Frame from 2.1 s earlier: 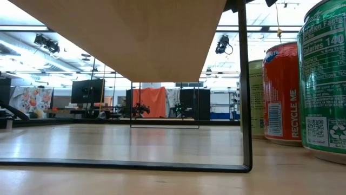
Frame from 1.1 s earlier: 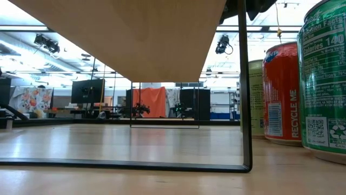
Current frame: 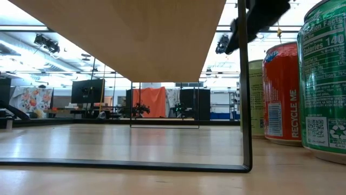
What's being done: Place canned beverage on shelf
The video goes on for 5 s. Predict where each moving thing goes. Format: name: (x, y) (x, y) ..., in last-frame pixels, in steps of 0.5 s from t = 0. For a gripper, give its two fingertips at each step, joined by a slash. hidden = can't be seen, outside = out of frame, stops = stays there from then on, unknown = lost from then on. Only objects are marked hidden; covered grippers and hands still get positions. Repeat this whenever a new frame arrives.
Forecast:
light green beverage can: (260, 100) (261, 100) (259, 101) (251, 76) (236, 36) (211, 11) hidden hidden hidden hidden hidden
black robot gripper: (227, 53)/(247, 43) (243, 63)/(258, 63) (245, 77)/(270, 78) (237, 51)/(264, 56) (227, 9)/(252, 19) outside outside outside outside outside outside

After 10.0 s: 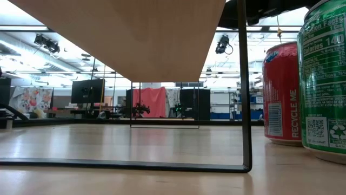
black robot gripper: (187, 25)/(203, 14) (185, 34)/(200, 23) (184, 43)/(198, 32) (184, 45)/(198, 34) (184, 44)/(198, 33) (185, 43)/(198, 32) (187, 38)/(200, 27) (183, 49)/(196, 38) (183, 49)/(196, 38) (184, 45)/(197, 34) (184, 45)/(197, 34)

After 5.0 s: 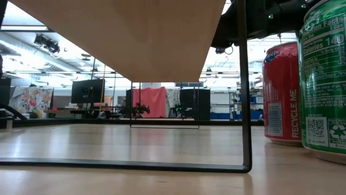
black robot gripper: (184, 45)/(197, 34) (185, 39)/(199, 28) (185, 39)/(199, 28) (185, 40)/(198, 29) (185, 39)/(199, 28) (189, 32)/(205, 20) (194, 25)/(210, 13) (193, 30)/(208, 19) (186, 42)/(199, 31) (185, 41)/(199, 30) (188, 35)/(201, 24)

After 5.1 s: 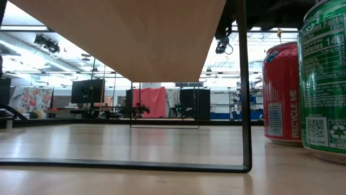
black robot gripper: (188, 34)/(202, 23) (183, 46)/(196, 35) (184, 39)/(198, 28) (187, 33)/(200, 22) (187, 34)/(200, 24) (187, 35)/(200, 24) (187, 38)/(200, 27) (190, 46)/(209, 35) (210, 34)/(250, 29) (228, 23)/(282, 21) (233, 24)/(288, 21)

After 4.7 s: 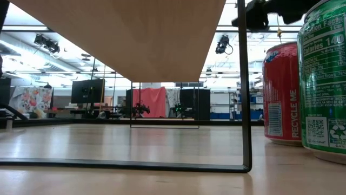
red Fanta can: (291, 94) (291, 94) (291, 94) (291, 94) (291, 94) (291, 94) (291, 94) (291, 94) (285, 95) (262, 98) (236, 100)
black robot gripper: (232, 23)/(287, 21) (233, 25)/(290, 21) (235, 27)/(293, 22) (235, 27)/(294, 22) (234, 25)/(292, 20) (243, 29)/(301, 25) (254, 36)/(312, 31) (261, 42)/(320, 38) (257, 53)/(307, 54) (243, 70)/(267, 76) (226, 81)/(233, 83)

